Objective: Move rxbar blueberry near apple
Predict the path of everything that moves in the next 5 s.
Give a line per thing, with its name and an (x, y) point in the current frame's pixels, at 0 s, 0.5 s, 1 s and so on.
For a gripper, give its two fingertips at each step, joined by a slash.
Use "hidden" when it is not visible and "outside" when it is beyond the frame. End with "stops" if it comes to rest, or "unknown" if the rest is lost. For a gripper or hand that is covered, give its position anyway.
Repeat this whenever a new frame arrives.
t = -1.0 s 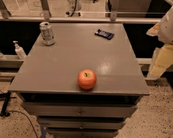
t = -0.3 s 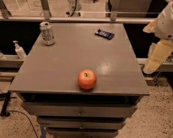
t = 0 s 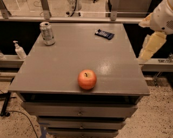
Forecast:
robot gripper with yellow fingers: (140, 61)/(139, 25) (131, 48)/(134, 17) (121, 39)/(128, 15) (115, 37)/(125, 15) (111, 37)/(123, 17) (108, 38)/(121, 20) (104, 37)/(118, 22) (103, 37)/(116, 24) (102, 37)/(113, 26) (104, 35)/(109, 29) (105, 36)/(108, 31)

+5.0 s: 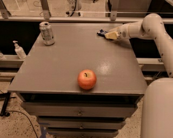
dark blue rxbar blueberry: (106, 35) (106, 39) (105, 43) (107, 51) (106, 54) (106, 55) (108, 60) (110, 67) (111, 72) (110, 73) (110, 74)
robot gripper with yellow fingers: (105, 36)/(108, 31) (106, 40)/(108, 35) (107, 45)/(108, 38) (108, 54)/(108, 46) (107, 55)/(107, 48) (109, 57)/(108, 49) (112, 63)/(110, 54) (114, 69)/(112, 61) (114, 74)/(112, 65) (118, 78)/(112, 61) (122, 82)/(111, 58)

